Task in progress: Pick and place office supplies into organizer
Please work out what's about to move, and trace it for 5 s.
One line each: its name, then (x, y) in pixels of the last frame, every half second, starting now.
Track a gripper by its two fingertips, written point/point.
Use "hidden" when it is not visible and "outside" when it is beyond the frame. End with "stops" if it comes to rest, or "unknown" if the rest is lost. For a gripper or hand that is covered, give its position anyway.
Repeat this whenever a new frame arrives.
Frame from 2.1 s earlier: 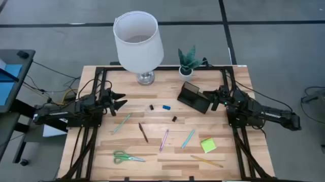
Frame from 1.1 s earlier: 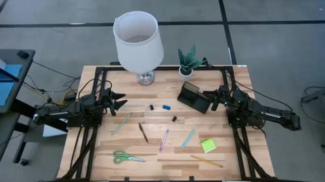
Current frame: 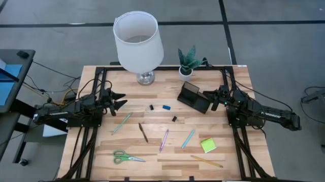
green sticky note pad: (208, 145) (208, 145) (208, 145) (208, 145) (208, 145) (208, 145) (208, 145) (208, 145) (209, 144) (208, 139) (209, 105)
robot's left gripper: (126, 95)/(128, 101) (126, 95)/(128, 100) (125, 93)/(125, 96) (122, 86)/(122, 88) (123, 88)/(123, 90) (123, 89)/(124, 91) (124, 90)/(125, 92) stops
robot's right gripper: (203, 93)/(203, 92) (203, 93)/(203, 92) (203, 91)/(204, 90) (205, 87)/(205, 87) (227, 84)/(226, 83) (210, 118)/(210, 116) (213, 143)/(211, 138) (206, 144)/(204, 138) (206, 145)/(204, 139) (208, 135)/(208, 135) (211, 98)/(211, 98)

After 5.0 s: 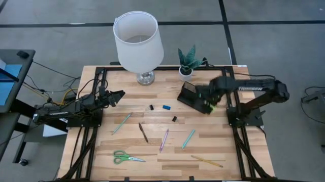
green sticky note pad: (209, 105) (206, 99) (205, 104) stops
robot's left gripper: (124, 91)/(125, 93) (124, 91)/(126, 93) (124, 91)/(126, 93) (124, 91)/(125, 93) (126, 87)/(127, 91) (156, 95)/(157, 101) (170, 106)/(168, 113) (170, 103)/(168, 109) (169, 107)/(167, 112) (169, 109)/(169, 110) (176, 103)/(176, 104)
robot's right gripper: (211, 100)/(212, 100) (208, 96)/(208, 96) (203, 100)/(204, 98) (206, 100)/(208, 97) (200, 92)/(202, 89) (201, 98)/(201, 94) (197, 116)/(196, 111) (195, 122)/(194, 117) (193, 117)/(192, 113) stops

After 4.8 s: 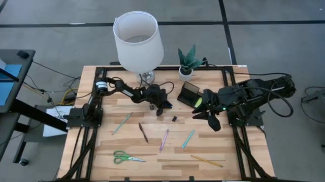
robot's left gripper: (171, 107)/(171, 108) (183, 101)/(183, 102) (189, 99)/(189, 99) (191, 98)/(191, 99) (190, 103)/(190, 103) (170, 105)/(169, 109) (176, 119)/(173, 124) (179, 116)/(175, 123) (177, 115)/(173, 122) stops
robot's right gripper: (193, 118)/(192, 113) (192, 118)/(191, 114) (191, 120)/(190, 116) (191, 121)/(190, 116) (192, 123)/(191, 119) (205, 128)/(203, 124) (214, 136)/(210, 131) stops

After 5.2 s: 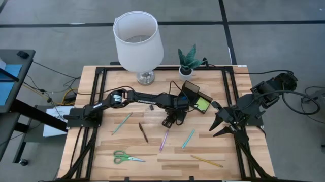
black binder clip: (151, 108) (151, 108) (151, 108) (151, 108) (151, 108) (151, 108) (151, 108) (155, 107) (159, 106) (162, 106) (162, 106)
robot's left gripper: (176, 117)/(174, 121) (188, 103)/(186, 107) (187, 94)/(185, 99) (179, 97)/(176, 102) (157, 108)/(157, 113) (133, 107)/(134, 112) (141, 105)/(144, 108) (149, 105)/(151, 110) (152, 105)/(154, 112) (154, 104)/(157, 111) (158, 101)/(161, 108)
robot's right gripper: (213, 136)/(210, 132) (213, 136)/(210, 132) (212, 135)/(209, 131) (212, 135)/(209, 131) (210, 133)/(207, 128) (209, 133)/(206, 128) (206, 127)/(203, 122) stops

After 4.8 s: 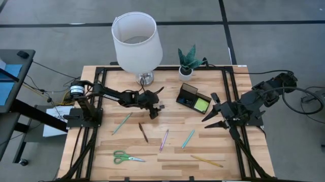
robot's left gripper: (159, 102)/(161, 109) (160, 103)/(163, 110) (160, 105)/(164, 111) (162, 106)/(163, 107) (169, 108)/(169, 109) (170, 104)/(170, 111) (172, 101)/(170, 108) (171, 103)/(169, 109) (168, 103)/(168, 108) (180, 102)/(180, 106) (185, 97)/(184, 103)

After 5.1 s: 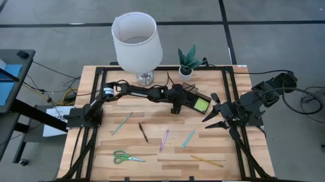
robot's left gripper: (184, 96)/(184, 103) (186, 92)/(185, 99) (175, 117)/(173, 121) (160, 132)/(159, 136) (155, 141)/(157, 146) (141, 147)/(144, 152) (147, 121)/(146, 126) (144, 131)/(141, 135) (148, 134)/(144, 138) (148, 137)/(144, 140) (149, 137)/(145, 139)
robot's right gripper: (205, 128)/(203, 122) (205, 128)/(203, 122) (205, 128)/(202, 123) (197, 131)/(196, 127) (206, 138)/(204, 134) (210, 136)/(207, 132) (210, 136)/(208, 132) (207, 138)/(205, 134) (199, 141)/(196, 136) (193, 136)/(191, 132) (190, 131)/(189, 127)

